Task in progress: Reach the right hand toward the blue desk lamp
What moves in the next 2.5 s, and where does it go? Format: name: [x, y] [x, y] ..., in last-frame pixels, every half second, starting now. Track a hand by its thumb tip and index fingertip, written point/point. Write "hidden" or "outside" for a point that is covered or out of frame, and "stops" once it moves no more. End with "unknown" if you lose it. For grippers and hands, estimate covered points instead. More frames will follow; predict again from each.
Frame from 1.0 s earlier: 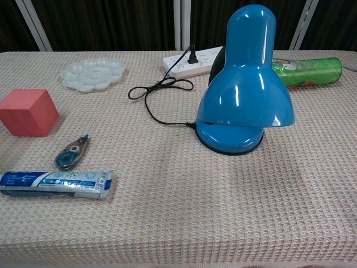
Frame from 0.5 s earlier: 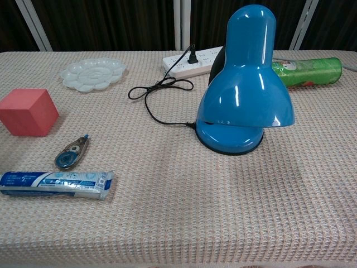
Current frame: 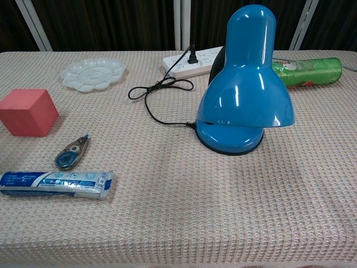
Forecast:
robot hand: outside [356, 109]/[343, 77] [307, 127]/[282, 98] [284, 136]/[259, 111] [281, 140]/[254, 118] [284, 142]/[257, 119]

